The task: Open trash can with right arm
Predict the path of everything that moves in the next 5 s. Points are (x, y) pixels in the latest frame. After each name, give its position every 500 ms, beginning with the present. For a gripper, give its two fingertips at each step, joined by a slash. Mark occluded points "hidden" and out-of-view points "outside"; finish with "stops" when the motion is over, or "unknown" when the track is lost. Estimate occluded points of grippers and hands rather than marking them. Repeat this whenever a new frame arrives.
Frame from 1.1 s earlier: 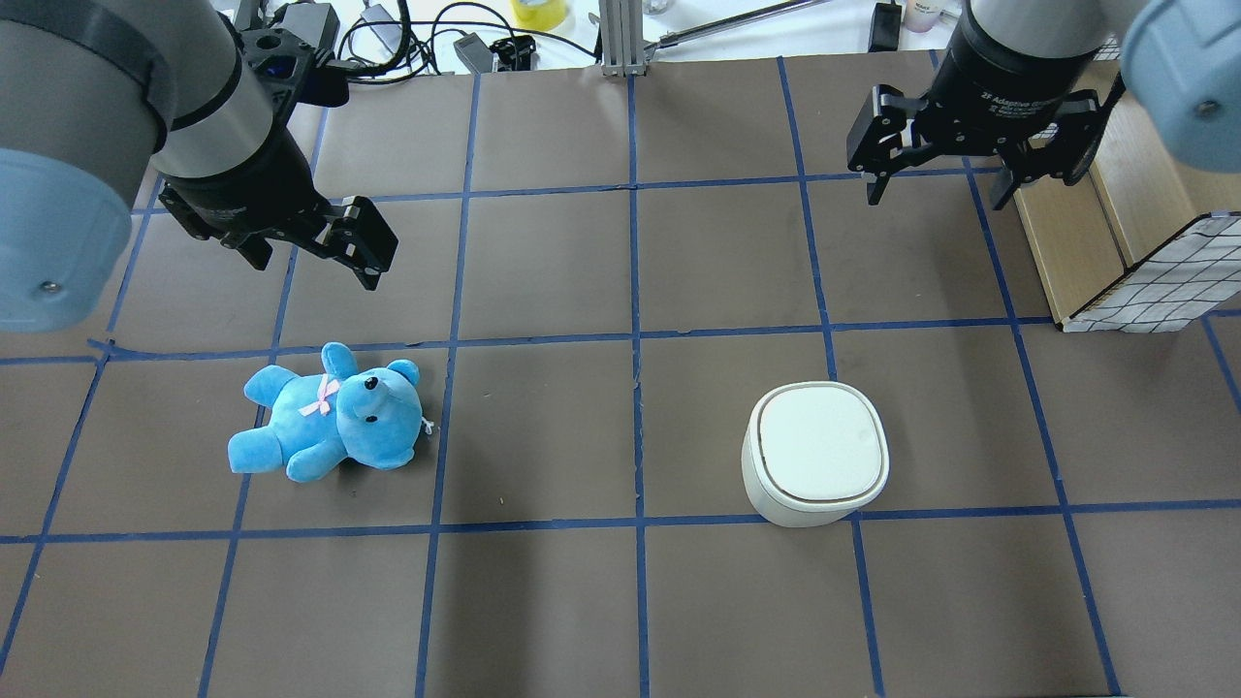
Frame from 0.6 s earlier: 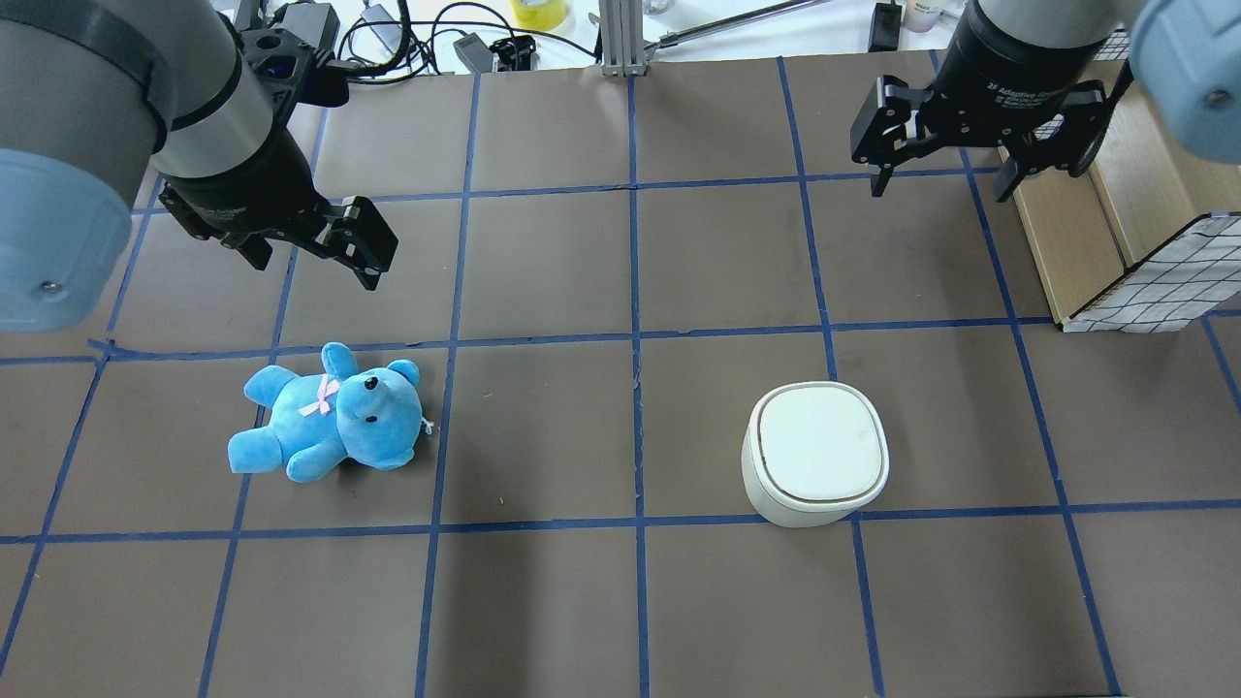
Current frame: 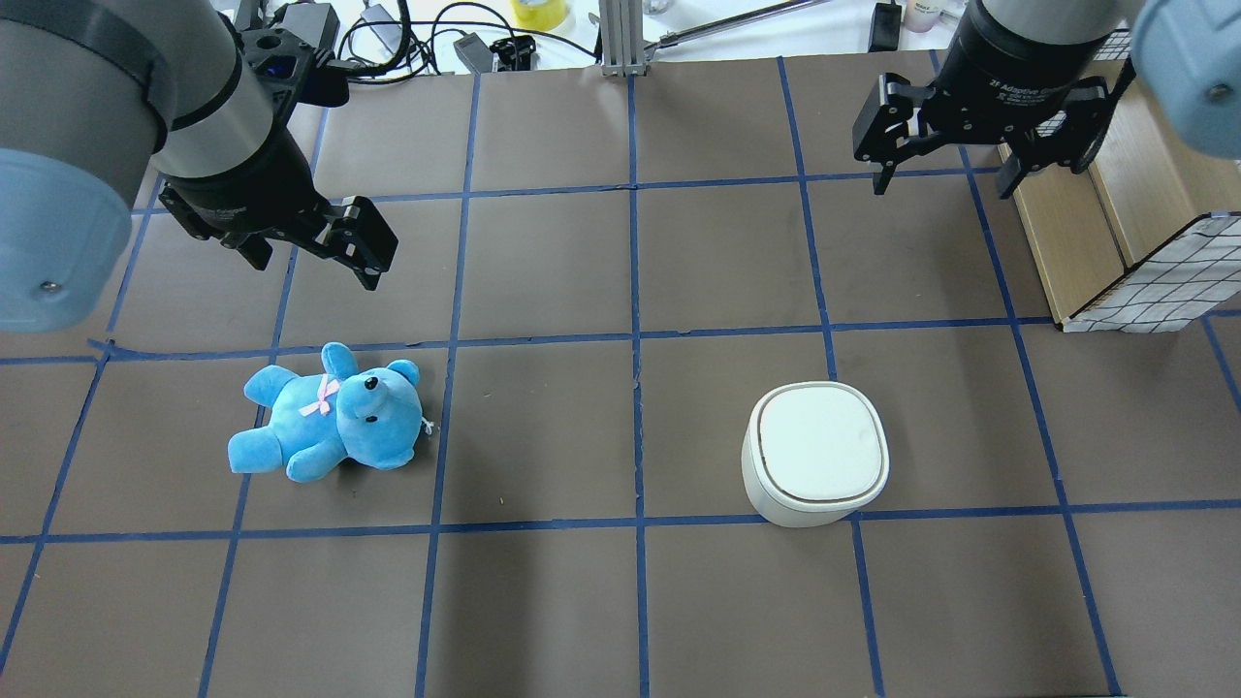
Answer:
robot's right gripper: (884, 186)/(999, 190) (883, 186)/(998, 190) (880, 188)/(995, 193) (873, 191)/(987, 197) (867, 195)/(981, 202) (869, 199)/(983, 207) (871, 202)/(984, 209) (870, 203)/(983, 209) (868, 207)/(981, 213) (866, 227)/(975, 234) (870, 270)/(946, 275)

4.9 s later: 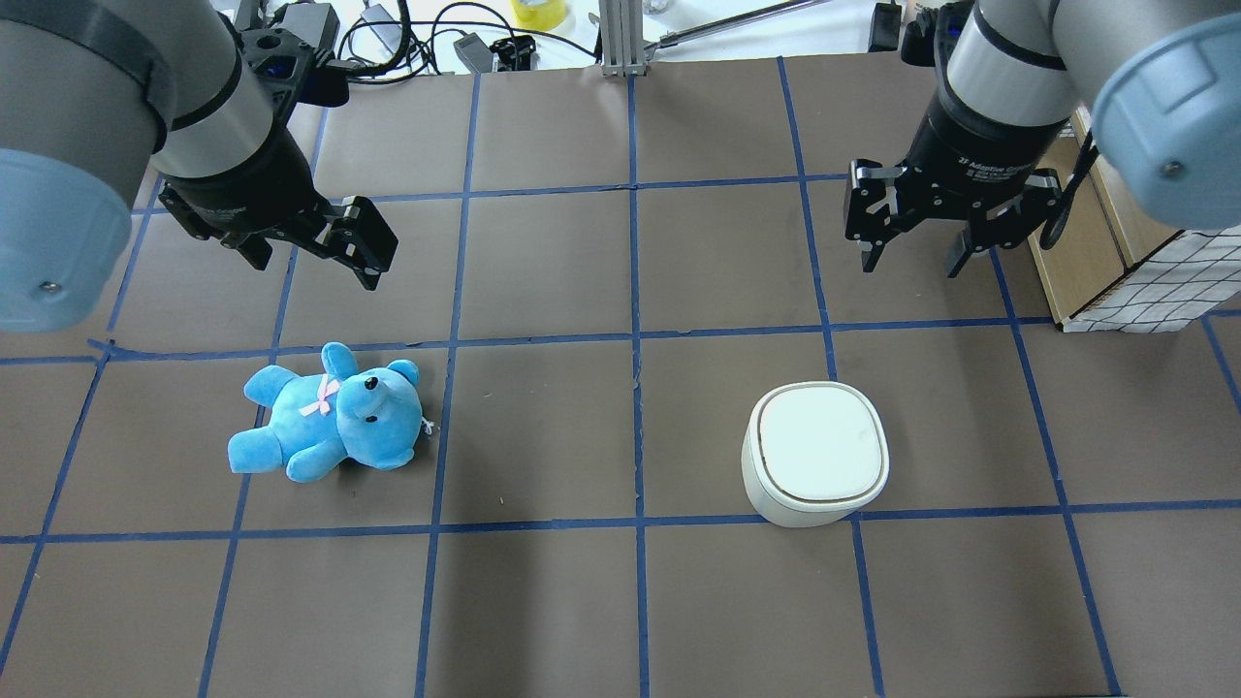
robot's right gripper: (868, 263)/(950, 269) (889, 336)/(901, 337) (884, 396)/(887, 396) (880, 439)/(881, 439) (878, 461)/(879, 461) (875, 465)/(875, 465) (873, 467)/(873, 467) (871, 465)/(872, 465) (862, 403)/(880, 404) (862, 273)/(958, 279) (883, 213)/(998, 217)

